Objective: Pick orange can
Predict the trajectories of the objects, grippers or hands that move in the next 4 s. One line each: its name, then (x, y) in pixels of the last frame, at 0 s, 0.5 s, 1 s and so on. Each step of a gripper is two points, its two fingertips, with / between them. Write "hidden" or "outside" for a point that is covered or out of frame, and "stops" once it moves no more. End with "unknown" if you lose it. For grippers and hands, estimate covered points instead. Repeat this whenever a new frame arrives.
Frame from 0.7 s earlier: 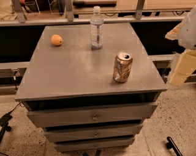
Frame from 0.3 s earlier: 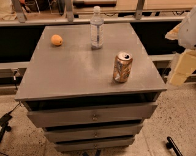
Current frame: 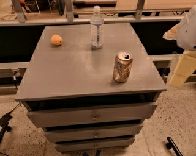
orange soda can: (123, 67) (123, 67) (123, 67) (123, 67) (123, 67) (123, 67) (123, 66) (122, 61) (121, 49)
robot gripper: (171, 88)/(164, 37) (142, 92)/(130, 44) (132, 90)/(120, 46) (131, 85)/(121, 44) (130, 80)/(122, 42) (126, 74)/(120, 50) (125, 71)/(120, 52) (125, 66)/(120, 47) (124, 54)/(119, 34)

